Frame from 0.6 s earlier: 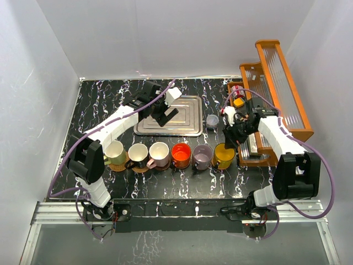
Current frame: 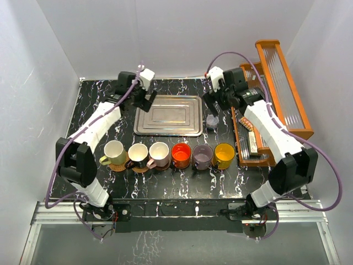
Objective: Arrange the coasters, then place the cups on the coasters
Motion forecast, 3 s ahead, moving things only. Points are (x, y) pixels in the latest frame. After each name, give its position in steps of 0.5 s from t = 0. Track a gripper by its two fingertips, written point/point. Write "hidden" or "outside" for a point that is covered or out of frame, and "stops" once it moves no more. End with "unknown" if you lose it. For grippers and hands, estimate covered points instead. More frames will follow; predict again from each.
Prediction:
robot's left gripper: (135, 94)/(151, 104) (109, 89)/(129, 91) (98, 86)/(119, 87) (99, 80)/(120, 84) (99, 82)/(120, 87) stops
robot's right gripper: (212, 110)/(228, 97) (216, 79)/(237, 72) (231, 74)/(253, 72) (237, 71)/(261, 66) (236, 73)/(260, 67) stops

